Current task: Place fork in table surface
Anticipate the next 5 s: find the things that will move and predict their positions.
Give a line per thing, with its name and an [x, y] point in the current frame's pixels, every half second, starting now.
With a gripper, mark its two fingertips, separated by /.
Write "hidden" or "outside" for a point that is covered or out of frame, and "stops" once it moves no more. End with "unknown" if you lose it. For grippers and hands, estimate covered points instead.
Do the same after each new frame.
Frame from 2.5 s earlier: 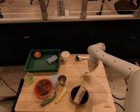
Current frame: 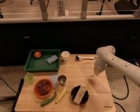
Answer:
metal fork: [94, 75] [95, 76] [95, 76] [95, 76] [95, 77] [95, 77] [95, 77] [95, 78] stops
robot's right gripper: [96, 76]/[95, 75] [97, 76]/[96, 76] [97, 77]/[96, 76] [97, 77]/[96, 76] [97, 77]/[96, 76] [97, 77]/[96, 76] [99, 79]/[94, 75] [102, 81]/[92, 72] stops

